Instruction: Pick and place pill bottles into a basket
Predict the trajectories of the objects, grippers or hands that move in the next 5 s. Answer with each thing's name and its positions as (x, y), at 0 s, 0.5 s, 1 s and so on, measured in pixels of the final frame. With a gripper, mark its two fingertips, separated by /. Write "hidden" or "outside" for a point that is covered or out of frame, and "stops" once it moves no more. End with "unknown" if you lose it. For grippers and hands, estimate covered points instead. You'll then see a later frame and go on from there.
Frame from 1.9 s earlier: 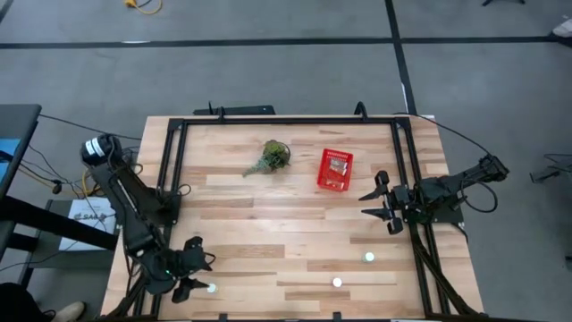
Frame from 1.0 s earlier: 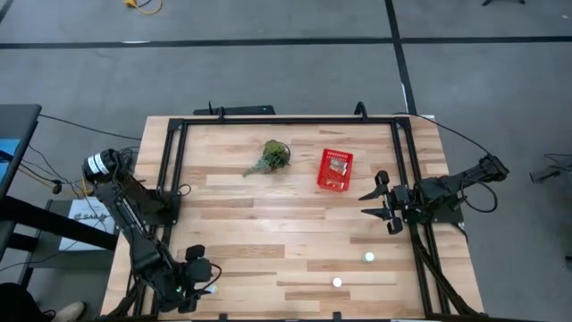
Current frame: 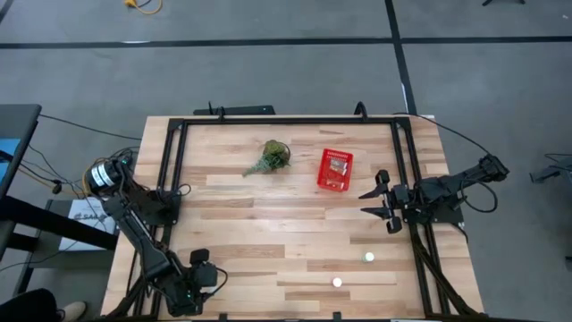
yellow pill bottle with white cap: (211, 287) (215, 284) (233, 251) (262, 211) (289, 181) (322, 167) (323, 171) (322, 177) (322, 177) (327, 181) (328, 181)
robot's left gripper: (215, 280)/(214, 294) (219, 280)/(219, 285) (236, 253)/(236, 259) (266, 203)/(268, 209) (298, 176)/(299, 181) (325, 164)/(326, 169) (326, 168)/(327, 173) (322, 174)/(323, 179) (324, 171)/(325, 178) (328, 168)/(329, 178) (330, 183)/(327, 196)

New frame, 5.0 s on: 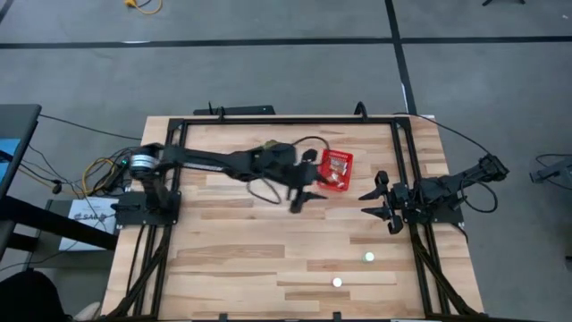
robot's left gripper: (330, 183)/(327, 196) (278, 182)/(276, 197) (243, 195)/(240, 210) (224, 201)/(220, 215) (211, 194)/(208, 208) (208, 196)/(205, 210) (208, 197)/(205, 211) (219, 205)/(215, 218) stops
robot's right gripper: (361, 209)/(359, 200) (361, 209)/(359, 200) (359, 204)/(358, 194) (358, 199)/(357, 190) (357, 192)/(356, 183) (356, 189)/(356, 181) (356, 188)/(356, 181) (351, 193)/(352, 185) (350, 194)/(351, 187) (348, 198)/(349, 191) (341, 196)/(342, 189)

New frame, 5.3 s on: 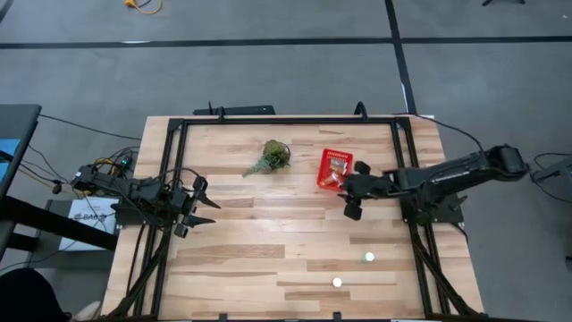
yellow pill bottle with white cap: (328, 181) (328, 181) (317, 188) (306, 195) (293, 206) (278, 231) (277, 241) stops
red plastic basket: (335, 170) (335, 170) (324, 179) (313, 188) (301, 200) (285, 221) (284, 230) stops
robot's right gripper: (337, 194)/(339, 187) (337, 195)/(338, 188) (332, 193)/(333, 190) (322, 196)/(322, 195) (308, 218)/(308, 217) (295, 243)/(295, 243) (296, 249)/(296, 248) (295, 248)/(292, 240) (317, 252)/(315, 243) (327, 257)/(325, 249) (334, 250)/(331, 243)

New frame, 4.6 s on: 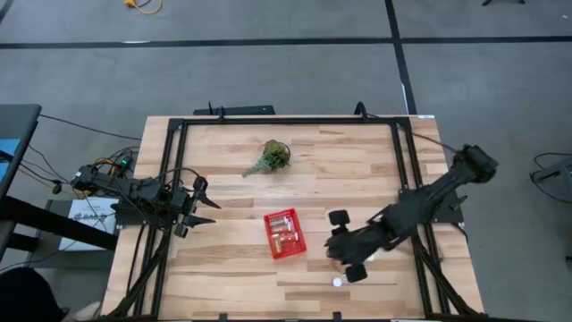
pink pill bottle with white cap: (337, 282) (337, 282) (337, 282) (337, 282) (337, 282) (337, 282) (337, 282) (337, 282) (334, 277) (327, 263) (313, 247)
robot's right gripper: (328, 255)/(325, 247) (336, 250)/(332, 243) (343, 261)/(338, 254) (341, 257)/(336, 250) (348, 269)/(341, 256) (345, 284)/(336, 268) (344, 290)/(335, 274) (341, 292)/(333, 277) (337, 285)/(333, 279) (326, 263)/(322, 257) (303, 241)/(300, 234)

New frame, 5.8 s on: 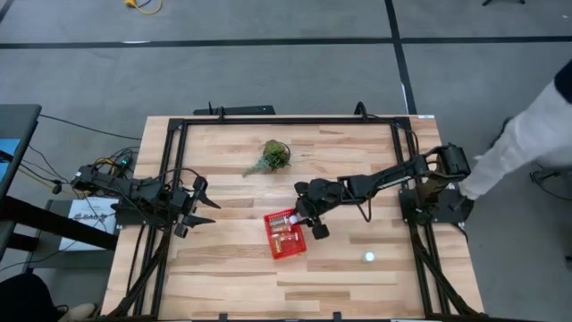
green pill bottle with white cap: (368, 258) (368, 258) (368, 258) (368, 258) (368, 258) (368, 258) (368, 258) (368, 258) (368, 257) (368, 258) (354, 253)
robot's right gripper: (293, 224)/(290, 216) (293, 225)/(289, 213) (303, 228)/(298, 216) (327, 235)/(322, 224) (338, 244)/(334, 233) (344, 241)/(340, 231) (356, 249)/(353, 239) (367, 257)/(365, 248) (367, 259)/(365, 249) (368, 264)/(367, 254) (364, 259)/(363, 252)

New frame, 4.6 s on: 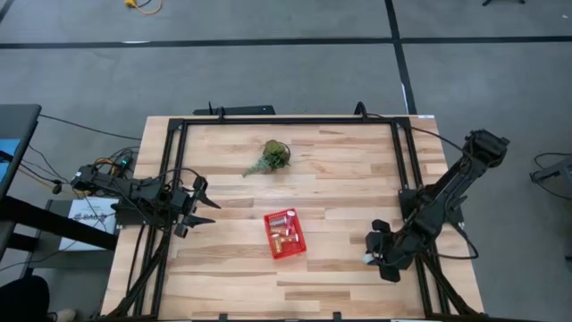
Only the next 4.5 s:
green pill bottle with white cap: (367, 259) (351, 252) (335, 245) (316, 228) (298, 232) (289, 236) stops
robot's right gripper: (368, 264)/(367, 254) (361, 259)/(360, 253) (335, 254)/(333, 247) (316, 233)/(315, 226) (294, 239)/(291, 233) (287, 241)/(284, 236) (287, 235)/(284, 227) (286, 239)/(279, 226) (304, 230)/(296, 218) (323, 219)/(316, 207)

